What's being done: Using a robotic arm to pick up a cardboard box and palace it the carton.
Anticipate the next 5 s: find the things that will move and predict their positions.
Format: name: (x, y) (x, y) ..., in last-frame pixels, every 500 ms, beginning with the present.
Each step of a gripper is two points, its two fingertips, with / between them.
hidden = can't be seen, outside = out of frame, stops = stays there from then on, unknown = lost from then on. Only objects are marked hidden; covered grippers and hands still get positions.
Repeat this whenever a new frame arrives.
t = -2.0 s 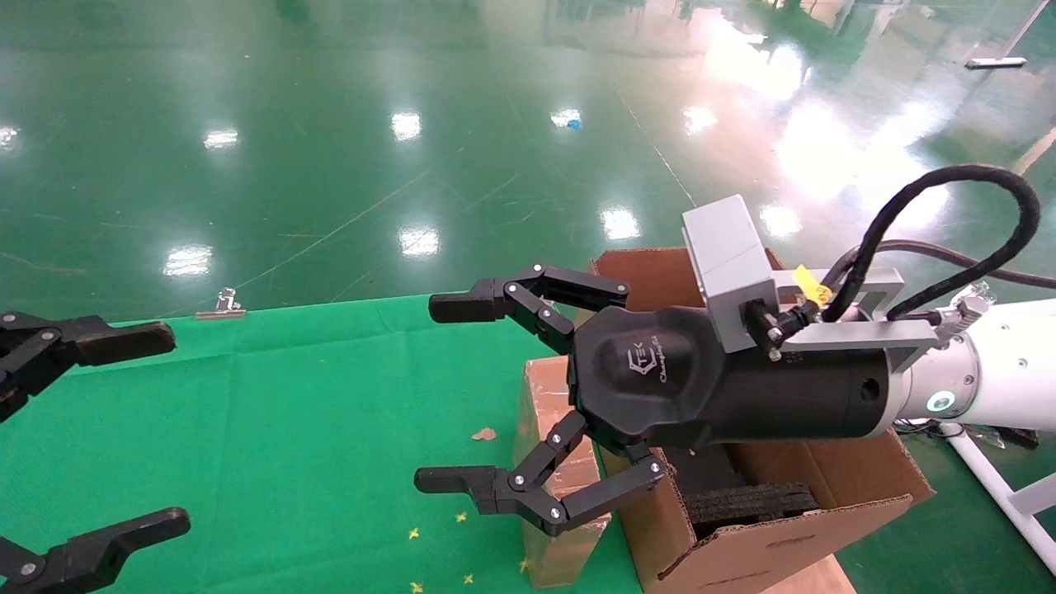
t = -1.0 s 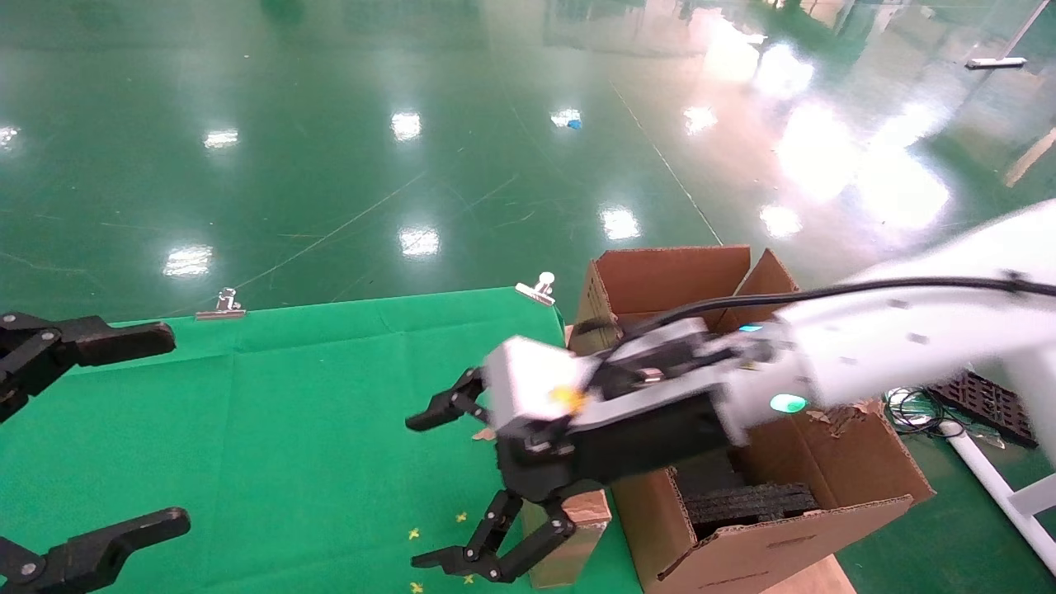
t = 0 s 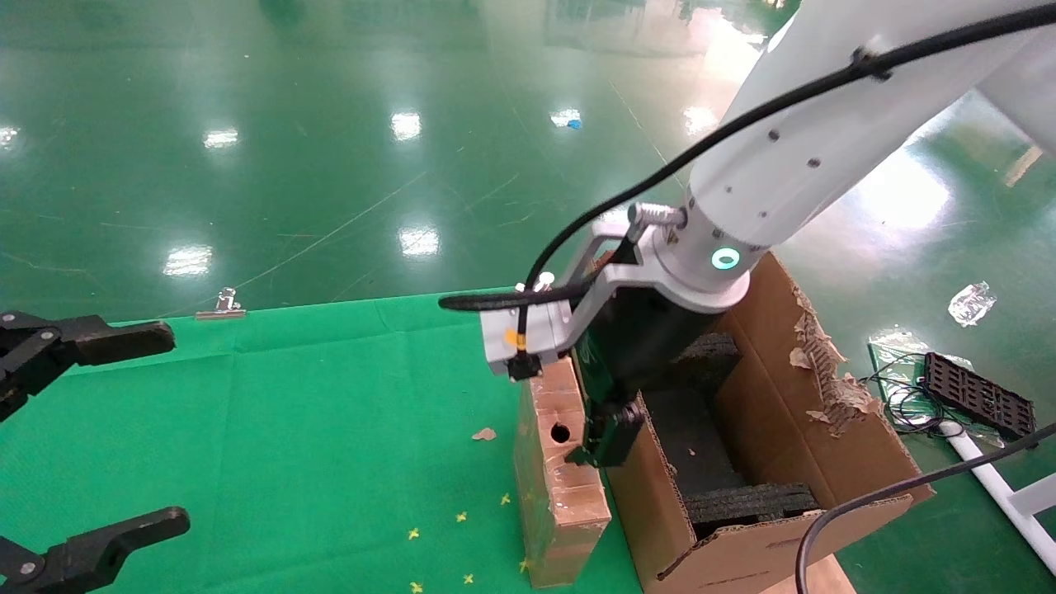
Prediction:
small brown cardboard box: (558, 472) (558, 472) (558, 472) (558, 472) (561, 471) (566, 471) (595, 391) (659, 190) (750, 231) (799, 354) (791, 394)
robot's left gripper: outside/(38, 417) outside/(38, 417) outside/(38, 417) outside/(38, 417) outside/(38, 418) (56, 589)/(49, 424) (80, 546)/(74, 445) (92, 506)/(89, 474) (92, 494)/(91, 485) (92, 504)/(90, 476) (83, 540)/(77, 449)
robot's right gripper: (559, 467)/(542, 387) (579, 473)/(568, 395) (564, 457)/(601, 399) (542, 476)/(594, 436) (542, 492)/(592, 451) (552, 503)/(593, 466) (544, 454)/(564, 436) (597, 230)/(608, 225) (762, 250)/(774, 247) (802, 361)/(813, 359) (803, 394)/(815, 392)

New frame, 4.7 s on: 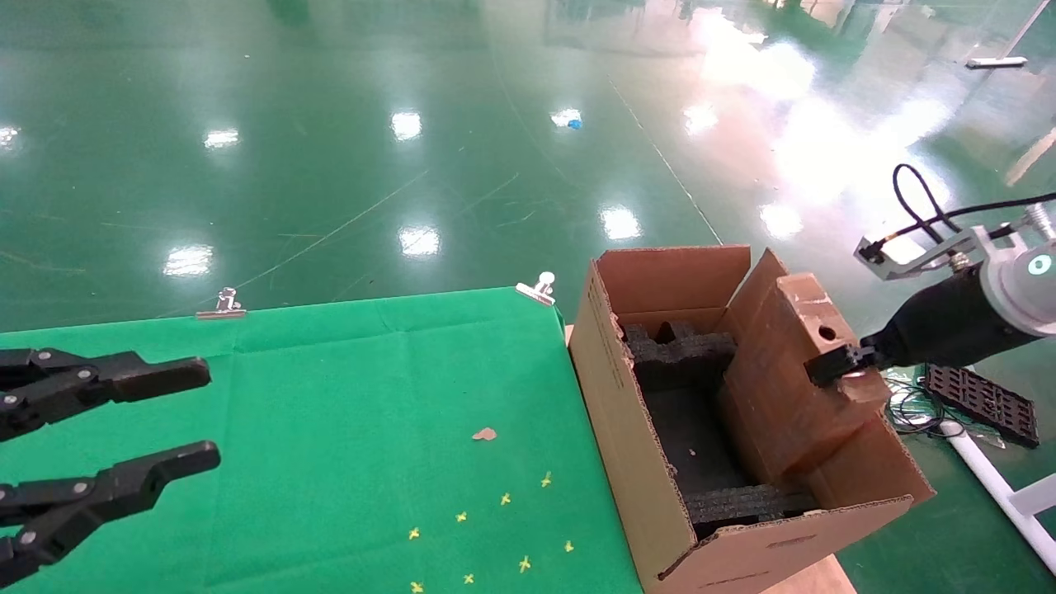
small brown cardboard box: (802, 383) (785, 402) (768, 417) (766, 412) (757, 419) (747, 430) (736, 440) stops
robot's left gripper: (90, 515)/(87, 467) (74, 560)/(67, 437) outside/(43, 420) outside/(38, 417) stops
robot's right gripper: (806, 376)/(818, 374) (795, 405)/(806, 403) (770, 429)/(779, 427) (764, 422)/(776, 419) (759, 412)/(784, 406) (744, 319)/(786, 307) (736, 213)/(785, 191) (652, 236)/(692, 205) (554, 291)/(585, 246) (481, 357)/(502, 286) (443, 445)/(453, 330)

